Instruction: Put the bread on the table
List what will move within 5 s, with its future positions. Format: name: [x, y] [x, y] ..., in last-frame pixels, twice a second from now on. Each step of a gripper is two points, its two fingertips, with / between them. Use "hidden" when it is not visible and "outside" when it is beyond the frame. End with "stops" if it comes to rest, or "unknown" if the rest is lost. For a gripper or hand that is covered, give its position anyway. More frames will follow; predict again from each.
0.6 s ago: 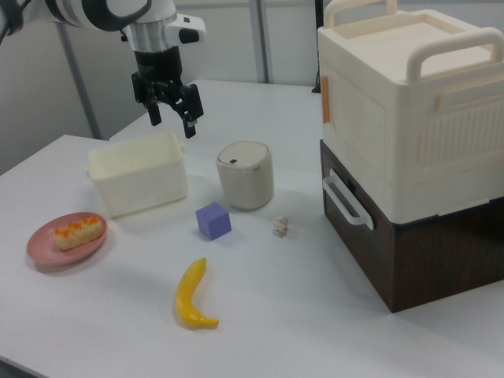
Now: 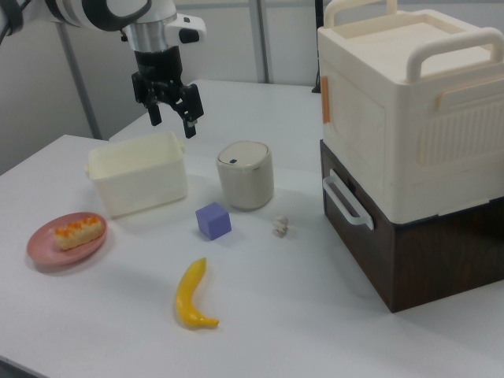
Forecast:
gripper: [191, 136]/[160, 126] [191, 136]/[159, 126] [191, 137]/[159, 126] [186, 141]/[154, 132] [171, 158]/[141, 147] [123, 192]/[98, 186] [110, 197]/[89, 191] [85, 206]/[62, 201] [71, 218]/[47, 211] [88, 227]/[68, 221] [87, 232]/[74, 228]

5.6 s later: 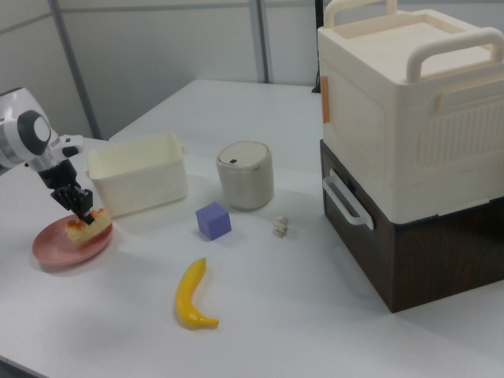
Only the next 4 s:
bread with orange topping: [89, 226] [96, 219] [115, 235] [135, 253] [140, 257] stops
gripper: [91, 223]/[88, 223] [95, 214]/[92, 214] [139, 236]/[136, 236] [152, 222]/[133, 224] [171, 186]/[146, 185] [173, 159]/[148, 152] [195, 140]/[168, 133] [202, 136]/[173, 129] [204, 135]/[174, 129]

